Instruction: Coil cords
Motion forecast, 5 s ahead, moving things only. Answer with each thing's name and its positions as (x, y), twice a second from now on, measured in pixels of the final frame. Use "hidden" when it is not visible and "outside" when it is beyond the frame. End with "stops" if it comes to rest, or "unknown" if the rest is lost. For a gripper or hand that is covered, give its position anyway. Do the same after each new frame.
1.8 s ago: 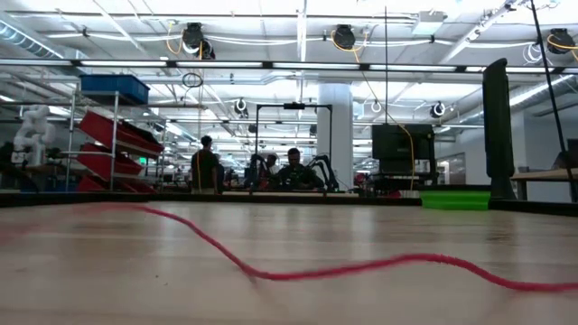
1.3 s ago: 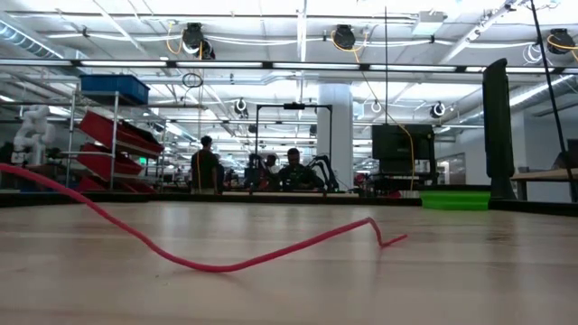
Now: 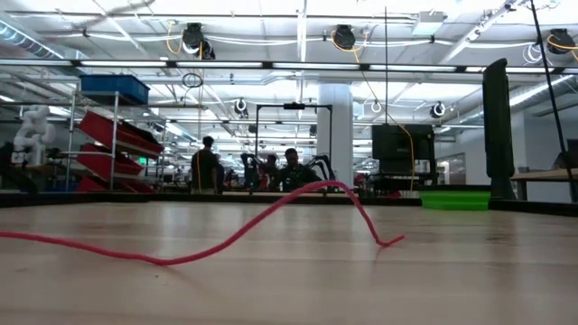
red cord: (208, 227) (201, 229) (189, 246) (192, 250) (203, 244) (254, 237) (327, 229) stops

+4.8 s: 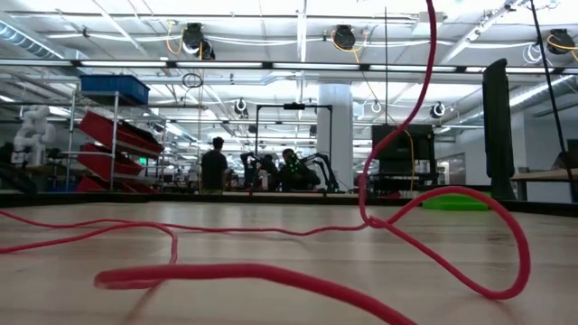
red cord: (325, 226) (325, 226) (325, 226) (325, 226) (325, 226) (325, 226) (325, 226) (297, 223) (219, 214) (166, 215) (160, 230)

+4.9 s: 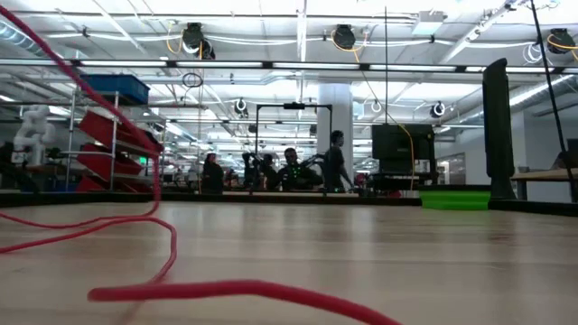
red cord: (161, 227) (158, 242) (173, 239) (185, 237) (207, 232) (208, 235) (182, 227) (128, 196) (102, 179) (94, 210) (117, 237)

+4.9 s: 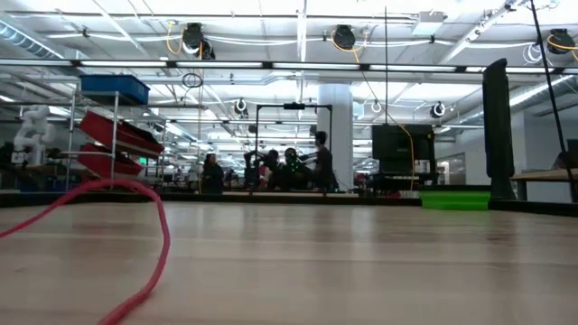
red cord: (110, 237) (146, 240) (178, 248) (198, 241) (201, 232) (188, 244) (185, 256) (150, 252) (113, 246) (144, 248) (185, 240)

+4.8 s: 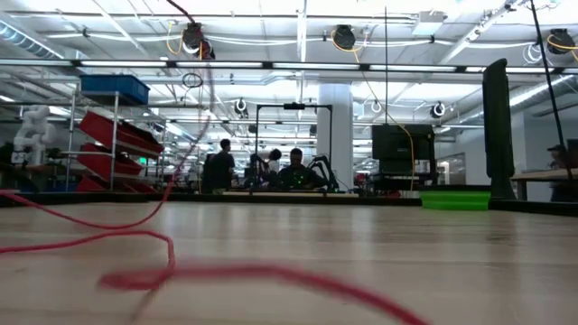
red cord: (185, 242) (184, 237) (183, 233) (180, 232) (175, 237) (170, 242) (157, 231) (143, 235) (122, 219) (102, 204) (157, 243)

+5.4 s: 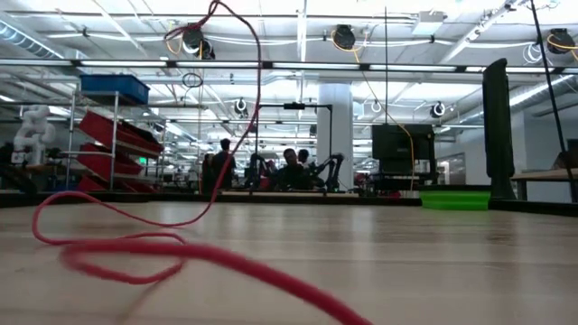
red cord: (176, 224) (179, 224) (173, 224) (160, 245) (158, 265) (212, 236) (280, 194) (271, 203) (262, 212) (204, 206) (187, 202)

